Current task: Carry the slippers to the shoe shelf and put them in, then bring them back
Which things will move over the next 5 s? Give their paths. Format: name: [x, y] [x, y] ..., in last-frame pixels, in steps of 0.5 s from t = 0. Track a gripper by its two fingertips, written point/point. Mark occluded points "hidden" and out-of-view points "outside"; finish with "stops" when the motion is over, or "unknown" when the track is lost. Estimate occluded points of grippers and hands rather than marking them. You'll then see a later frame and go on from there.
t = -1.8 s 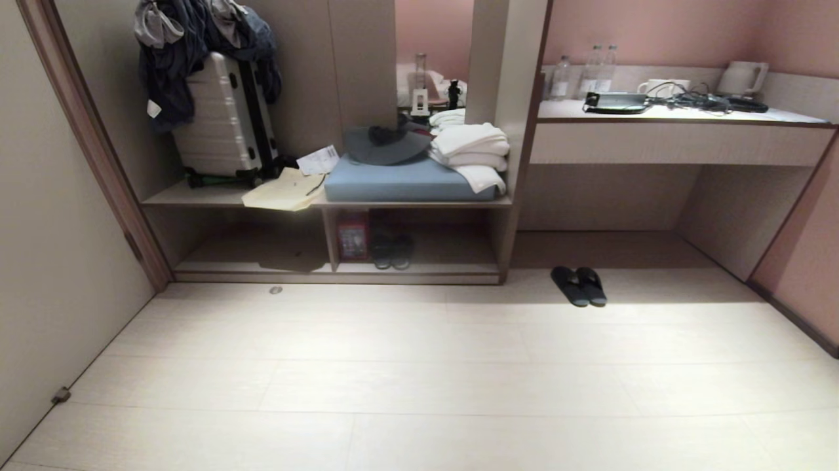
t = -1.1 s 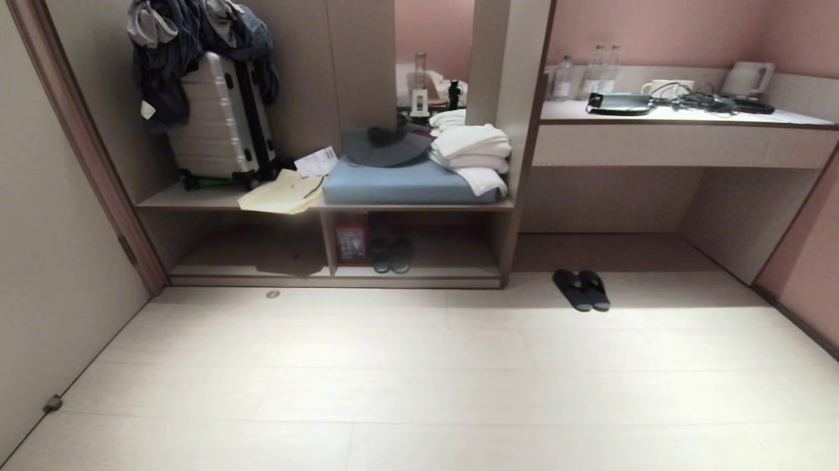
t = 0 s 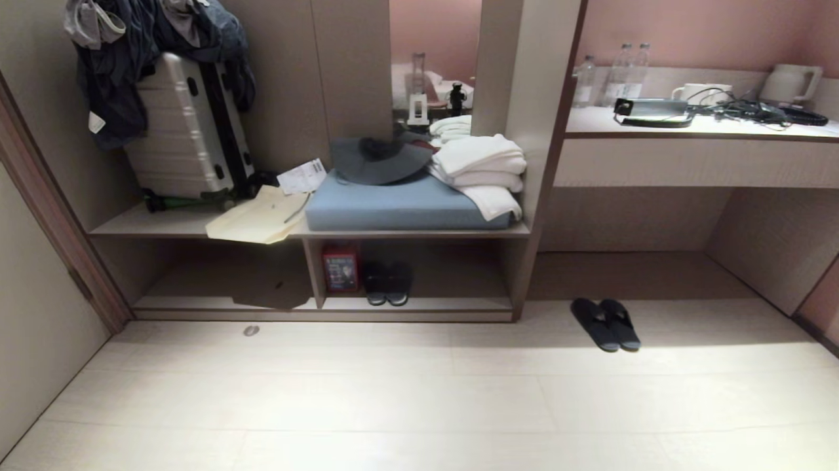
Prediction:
black slipper: [594, 323] [607, 343] [621, 364] [636, 387] [638, 396] [640, 406] [639, 415] [610, 418] [580, 420] [549, 422] [518, 424]
black slipper: [620, 323] [634, 343] [650, 364] [666, 387] [669, 396] [672, 405] [671, 414] [643, 418] [613, 420] [583, 422] [553, 425]

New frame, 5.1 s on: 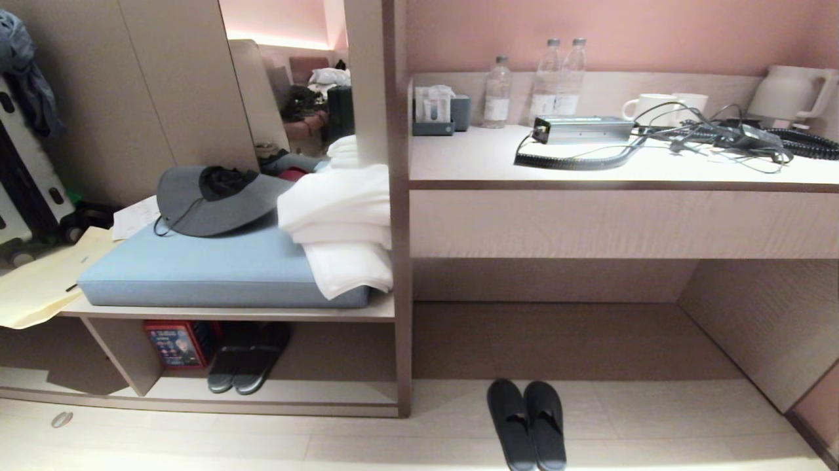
black slipper: [510, 424] [505, 422] [506, 411] [507, 391] [510, 372] [512, 352] [516, 333] [520, 315] [526, 298] [535, 280] [545, 263]
black slipper: [545, 425] [540, 423] [542, 412] [544, 393] [547, 373] [550, 353] [555, 334] [561, 316] [569, 299] [581, 281] [595, 264]

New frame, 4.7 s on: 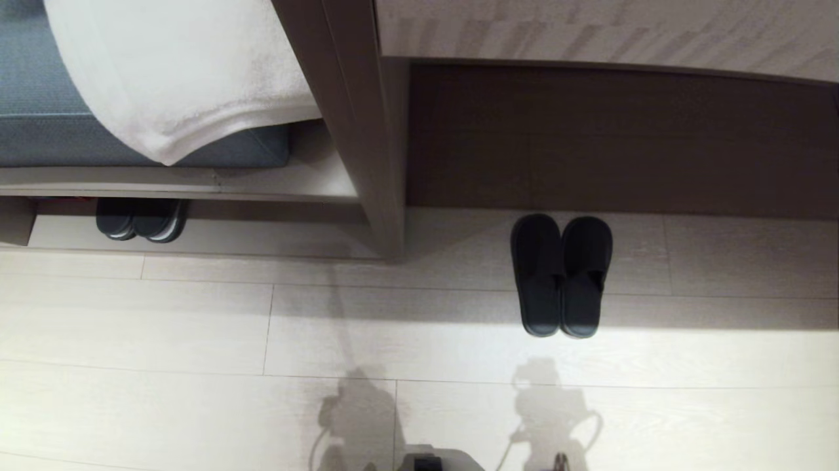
black slipper: [537, 273] [549, 258] [560, 243] [569, 230] stops
black slipper: [585, 275] [600, 259] [616, 244] [628, 232] stops
robot's right gripper: outside outside outside outside [819, 358]/[822, 358] [682, 265]/[704, 261] [623, 262]/[670, 252] [606, 272]/[660, 265] [592, 263]/[647, 258] [583, 245]/[638, 241] [579, 222]/[634, 218]

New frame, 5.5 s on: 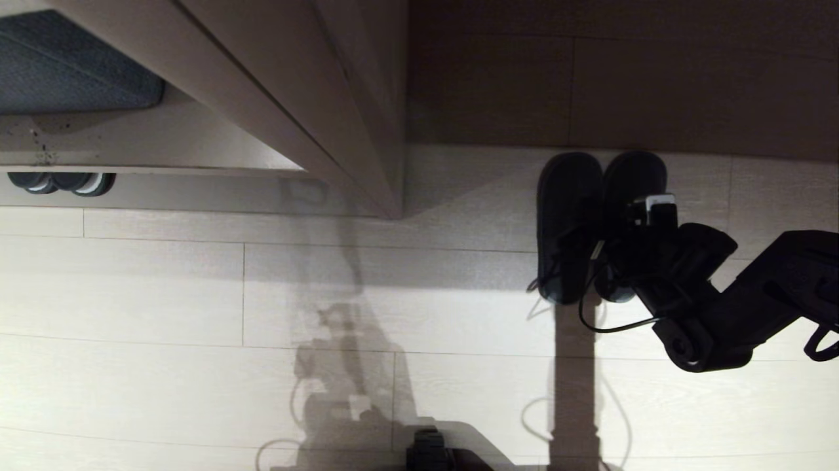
black slipper: [569, 228] [568, 224] [582, 238] [626, 245] [718, 290] [812, 337] hidden [826, 450] stops
black slipper: [629, 225] [628, 224] [633, 220] [689, 222] hidden hidden hidden hidden hidden hidden hidden
robot's right gripper: [573, 218]/[627, 214] [583, 207]/[611, 206] [602, 210]/[604, 210] [647, 210]/[650, 210] [715, 232]/[719, 232] outside outside outside outside stops

